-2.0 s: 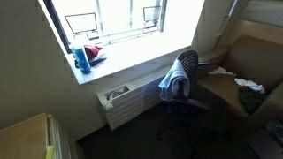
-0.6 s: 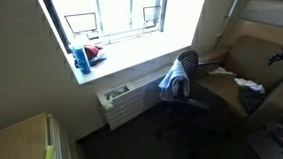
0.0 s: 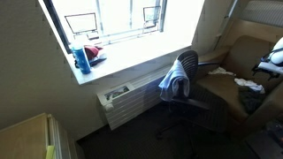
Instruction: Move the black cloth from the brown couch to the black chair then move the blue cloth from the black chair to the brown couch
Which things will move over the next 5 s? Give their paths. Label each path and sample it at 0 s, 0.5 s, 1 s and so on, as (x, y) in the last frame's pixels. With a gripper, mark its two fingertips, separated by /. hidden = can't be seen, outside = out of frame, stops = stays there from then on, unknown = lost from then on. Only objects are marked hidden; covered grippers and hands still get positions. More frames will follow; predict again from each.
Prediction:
gripper: (268, 79)/(254, 75) (265, 80)/(252, 75) (256, 84)/(246, 78) (254, 85)/(245, 79) (255, 92)/(249, 86) (258, 93)/(252, 86) (268, 98)/(263, 94) (264, 97)/(260, 94) (254, 95)/(250, 91) (259, 102)/(254, 100) (258, 103)/(254, 101)

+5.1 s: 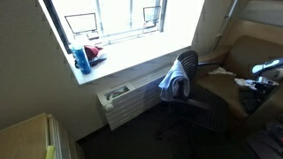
black cloth: (251, 99) (251, 99) (249, 94) (241, 73) (238, 55) (235, 39) (244, 46) (237, 50) (224, 68) (211, 82) (197, 97)
gripper: (258, 103)/(254, 101) (256, 102)/(256, 102) (252, 88)/(251, 88) (251, 61)/(251, 60) (251, 35)/(250, 35) (252, 16)/(252, 16) (257, 24)/(257, 24) (251, 30)/(250, 30) (239, 45)/(239, 44) (222, 54)/(221, 54) (219, 56)/(216, 54)

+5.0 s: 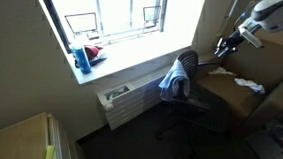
blue cloth: (174, 82) (174, 82) (174, 82) (174, 82) (174, 82) (174, 82) (174, 81) (173, 79) (175, 75) (183, 60) (204, 32)
gripper: (219, 56)/(216, 54) (220, 57)/(216, 54) (223, 76)/(215, 70) (212, 85)/(204, 80) (205, 81)/(197, 76) (188, 83)/(183, 79) (186, 82)/(182, 79) (184, 78)/(183, 77) (184, 68)/(184, 67) (195, 31)/(195, 31) outside

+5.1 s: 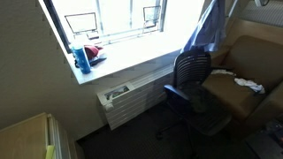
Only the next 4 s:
blue cloth: (207, 28) (211, 25) (250, 20) (252, 24) (260, 30) (270, 40) (258, 44) (272, 58) (243, 84)

